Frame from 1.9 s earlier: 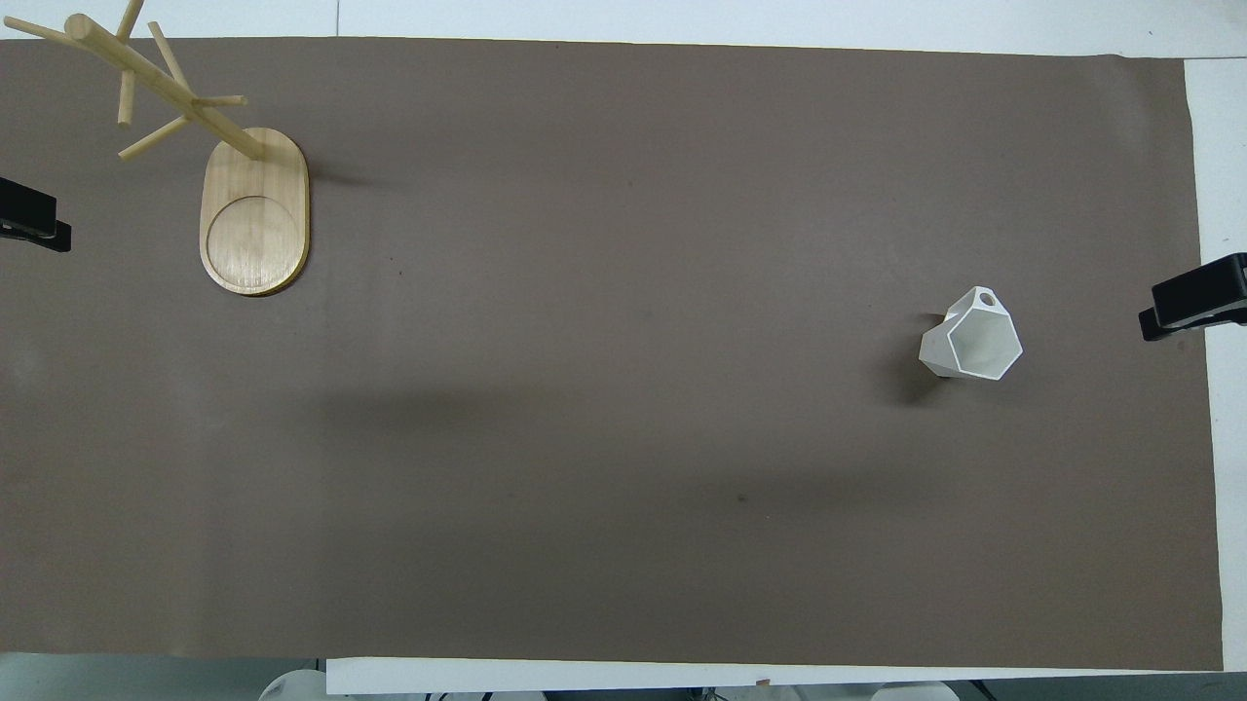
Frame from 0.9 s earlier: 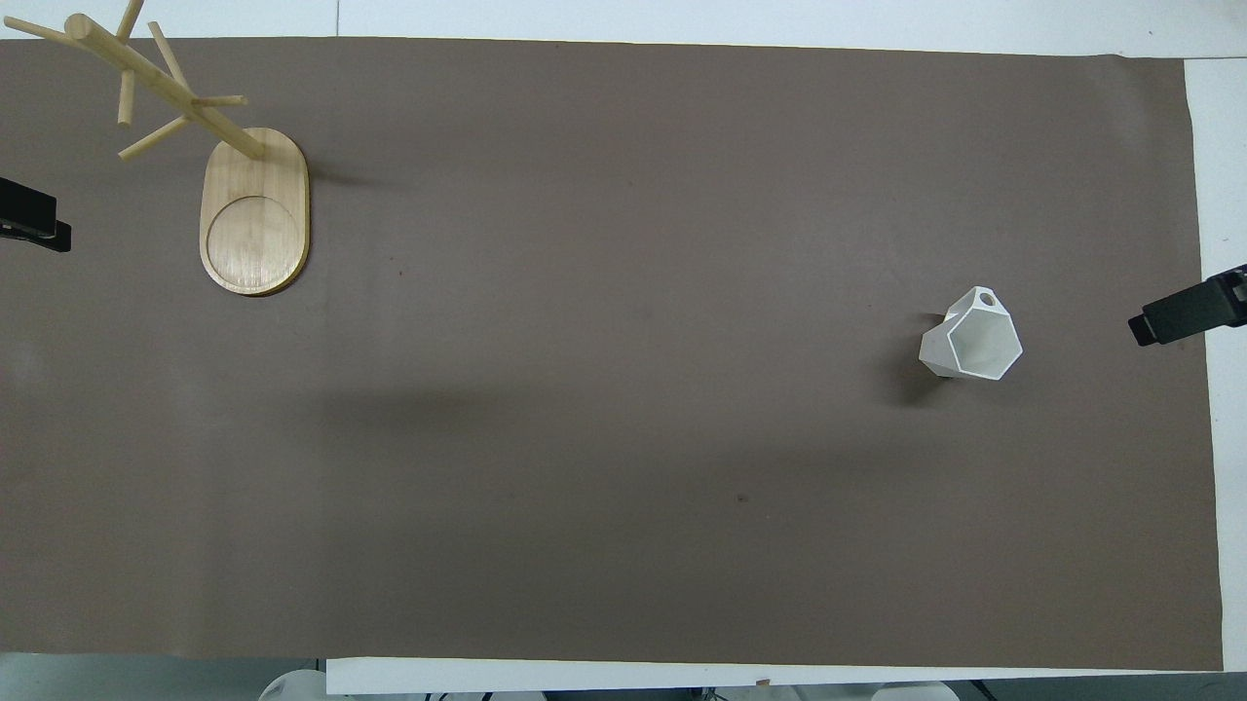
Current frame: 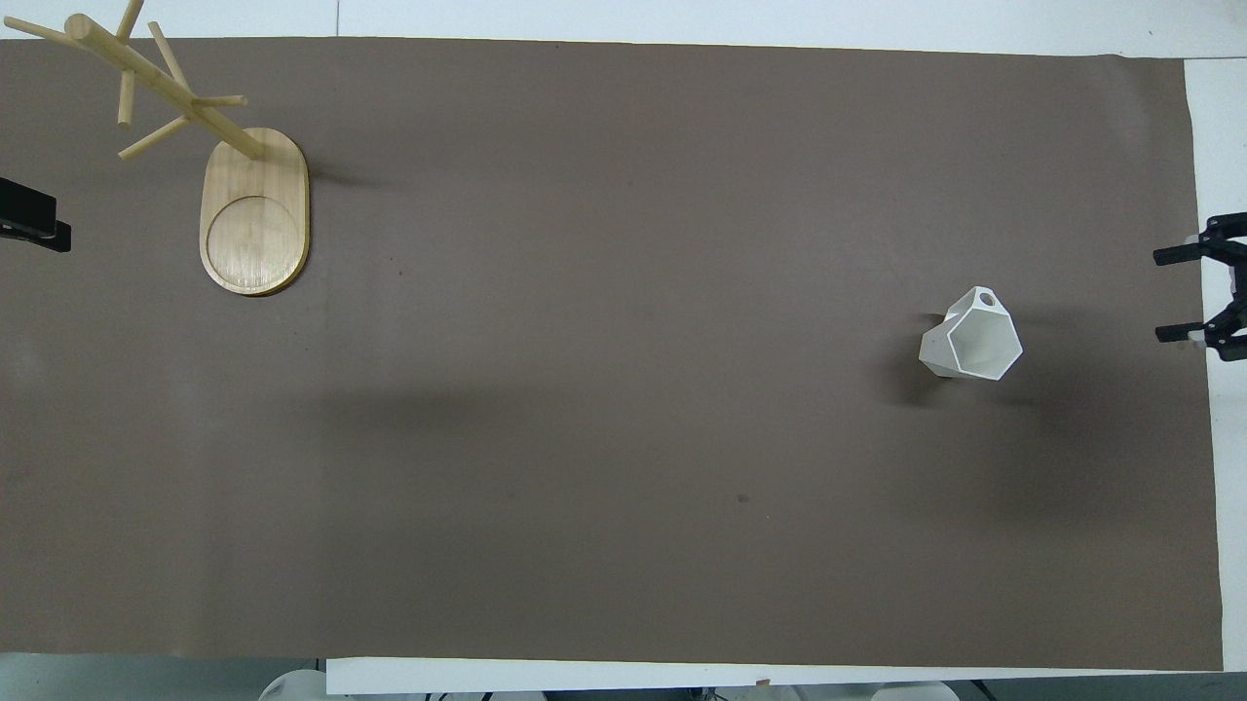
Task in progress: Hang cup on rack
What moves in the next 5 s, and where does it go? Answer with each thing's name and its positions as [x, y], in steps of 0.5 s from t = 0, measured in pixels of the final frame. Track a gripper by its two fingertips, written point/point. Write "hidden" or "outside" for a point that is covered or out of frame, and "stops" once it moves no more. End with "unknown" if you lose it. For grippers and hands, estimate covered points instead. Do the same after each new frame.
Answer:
white faceted cup: [972, 337] [972, 337] [972, 337] [972, 337] [970, 337] [970, 337] [964, 337] [933, 322] [831, 289] [703, 256] [658, 255]
robot's left gripper: [54, 238]/outside [54, 238]/outside [54, 238]/outside [54, 238]/outside [57, 242]/outside [60, 243]/outside [61, 244]/outside [89, 245]/outside [207, 244]/[93, 251] [430, 284]/[327, 327] [569, 271]/[485, 328]
robot's right gripper: [1156, 260]/[1158, 331] [1038, 307]/[1046, 375] [1005, 318]/[1013, 387] [974, 310]/[979, 378] [967, 311]/[971, 379] [956, 314]/[961, 383] [944, 317]/[949, 378] [917, 312]/[925, 370] [794, 266]/[805, 329] [683, 237]/[686, 305] [643, 236]/[643, 306]

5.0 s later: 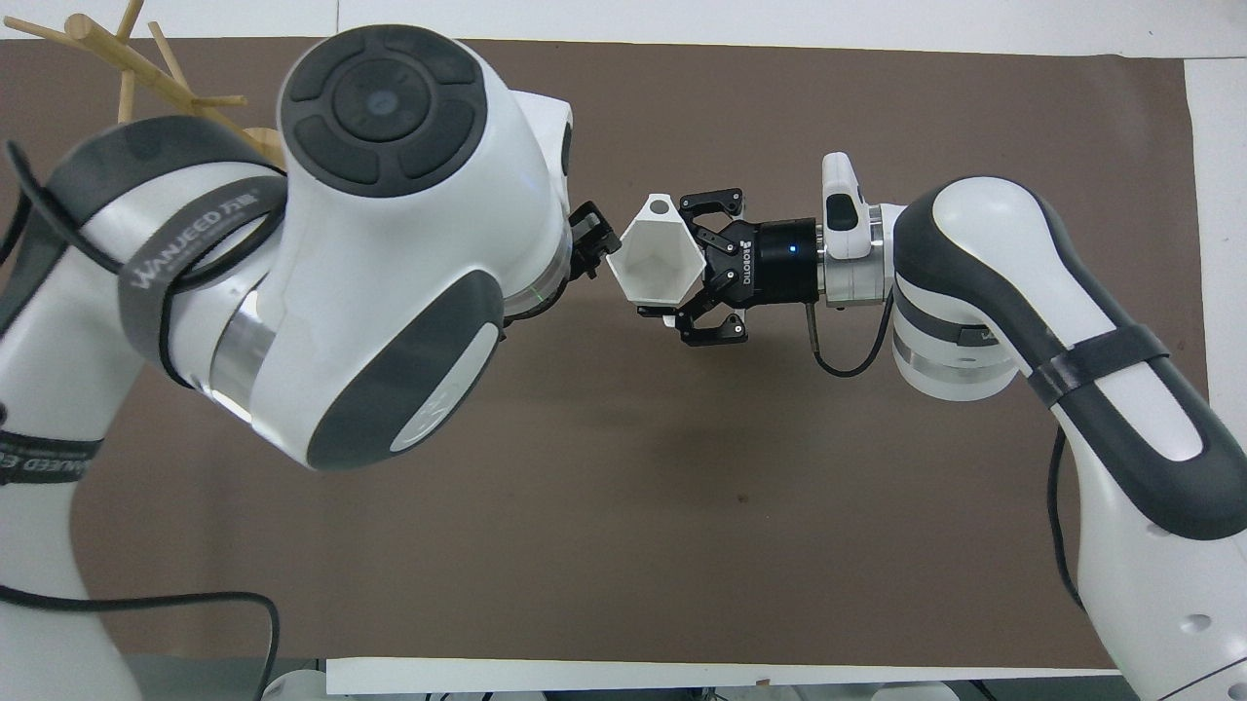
white faceted cup: [655, 255] [645, 263] [647, 263] [647, 263] [645, 261] [626, 243] [558, 175] [471, 94] [377, 120] [315, 125] [290, 125]
robot's left gripper: [579, 268]/[496, 325] [643, 256]/[567, 312] [637, 254]/[578, 298] [602, 267]/[594, 273] [601, 268]/[596, 272] [596, 267]/[592, 269] [508, 173]/[505, 177] [440, 125]/[437, 129] [341, 159]/[340, 162] [286, 157]/[285, 161] [259, 159]/[258, 162]
robot's right gripper: [641, 237]/[640, 306] [628, 240]/[626, 309] [631, 238]/[629, 306] [631, 238]/[629, 306] [631, 238]/[629, 306] [699, 210]/[696, 298] [879, 244]/[888, 326] [1002, 236]/[1007, 316] [1130, 197]/[1097, 279] outside/[1178, 316] outside/[1180, 327]

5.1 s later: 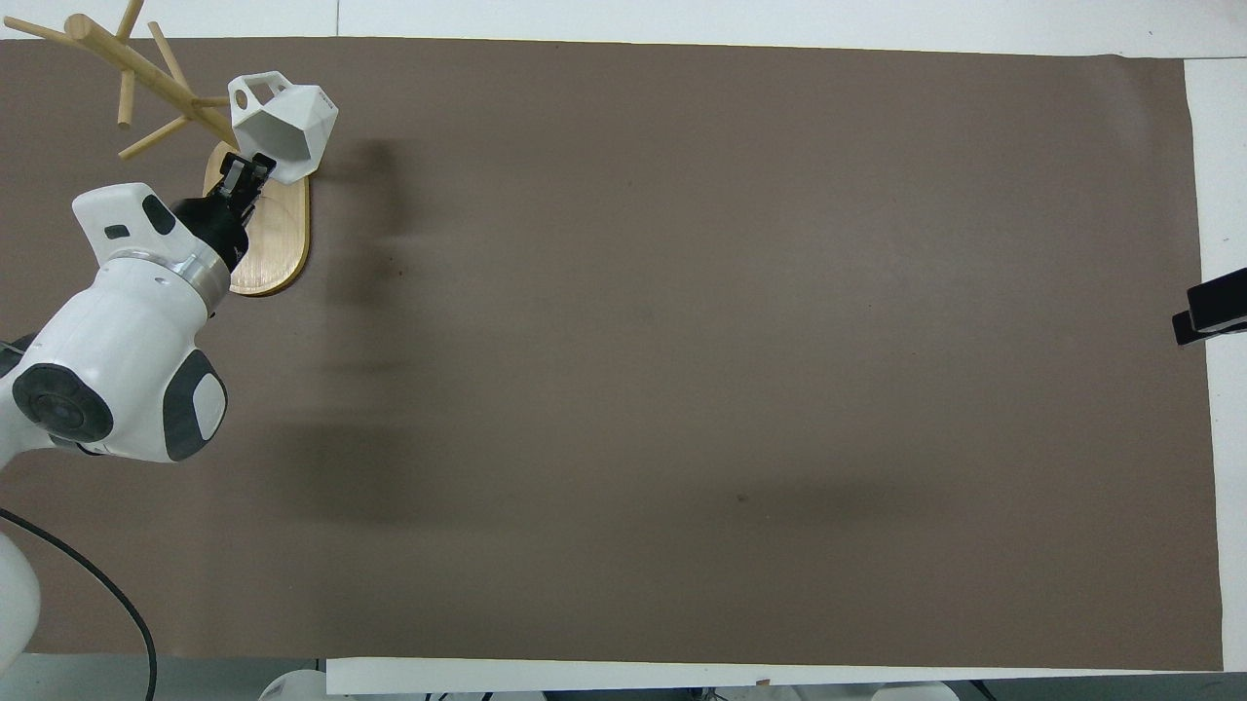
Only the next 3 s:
white faceted cup: [286, 125] [264, 126] [247, 129] stops
robot's left gripper: [262, 159]/[261, 162] [239, 160]/[238, 163] [247, 159]/[239, 191] [247, 173]/[228, 231] [260, 224]/[229, 287] [250, 239]/[200, 303] [190, 258]/[103, 298]
robot's right gripper: outside/[1185, 329] outside/[1183, 347] outside/[1170, 351] stops

